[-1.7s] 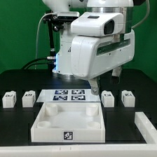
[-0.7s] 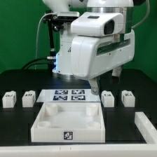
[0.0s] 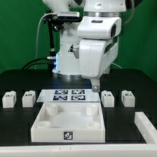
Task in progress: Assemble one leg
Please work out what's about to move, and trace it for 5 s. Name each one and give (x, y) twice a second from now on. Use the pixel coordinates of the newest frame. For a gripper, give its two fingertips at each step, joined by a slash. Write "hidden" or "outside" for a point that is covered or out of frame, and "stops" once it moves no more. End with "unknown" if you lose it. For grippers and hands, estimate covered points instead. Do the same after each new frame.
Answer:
white square tabletop: (69, 122) (69, 122) (69, 122) (72, 122) (73, 121) (76, 123) (95, 128) (109, 131) (107, 130) stops
gripper: (98, 90)/(105, 81) (79, 102)/(76, 93) (73, 111)/(72, 101) (72, 107)/(72, 105) (72, 107)/(72, 106) (74, 107)/(73, 106) (95, 115)/(95, 114) (105, 115)/(104, 114) (103, 115)/(103, 113) (104, 120)/(102, 109) (104, 120)/(102, 109)

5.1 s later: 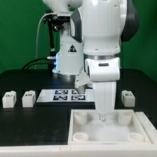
gripper: (104, 120)/(102, 109) (109, 106)/(112, 95) (124, 93)/(139, 86) (123, 93)/(145, 90) (122, 91)/(144, 89) (122, 91)/(143, 89) (124, 92)/(145, 91) (125, 98)/(145, 98) (122, 100)/(143, 99) (128, 100)/(137, 99) (128, 100)/(137, 99)

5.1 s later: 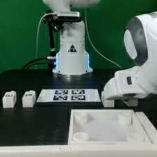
white table leg with tags: (130, 98) (123, 82) (120, 72) (123, 80) (126, 88) (129, 97) (136, 111) (140, 114) (142, 116) (140, 118) (138, 118)
gripper: (128, 100)/(137, 99) (119, 79)/(129, 77) (115, 68)/(126, 66) (117, 64)/(131, 62) (115, 72)/(129, 71) (122, 84)/(136, 83) (127, 100)/(141, 98) (137, 103)/(151, 101) (132, 103)/(146, 101) (131, 108)/(144, 107) (131, 109)/(145, 107)

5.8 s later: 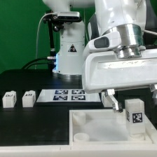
white table leg with tags: (135, 119) (135, 119) (136, 119) (136, 119) (137, 119) (139, 120) (140, 120) stops
gripper: (122, 111)/(152, 107) (120, 110)/(150, 106) (120, 104)/(150, 98) (124, 112)/(154, 105) (130, 112)/(148, 108) (130, 112)/(145, 113) (132, 111)/(140, 116) (132, 109)/(152, 117) (124, 112)/outside (126, 116)/(155, 111) (132, 113)/(148, 114)

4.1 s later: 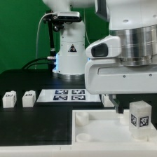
gripper: (124, 113)/outside (126, 115)/(155, 112) (132, 113)/(147, 115) (133, 111)/(138, 118) (131, 110)/(148, 122) (126, 113)/outside (126, 116)/outside (134, 114)/(149, 115) (135, 113)/(142, 120) (135, 110)/(146, 122) (129, 113)/outside

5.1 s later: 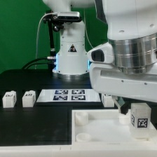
white square tabletop: (109, 131) (110, 131) (110, 131) (109, 130) (109, 131) (109, 131) (109, 131) (110, 131) (109, 129) (110, 127) (110, 125)
gripper: (126, 114)/outside (127, 117)/outside (135, 115)/(151, 116) (133, 115)/(141, 122) (134, 111)/(146, 124) (130, 115)/outside (124, 117)/outside (133, 117)/(148, 116) (133, 116)/(144, 121) (138, 113)/(140, 121) (140, 113)/(140, 121)

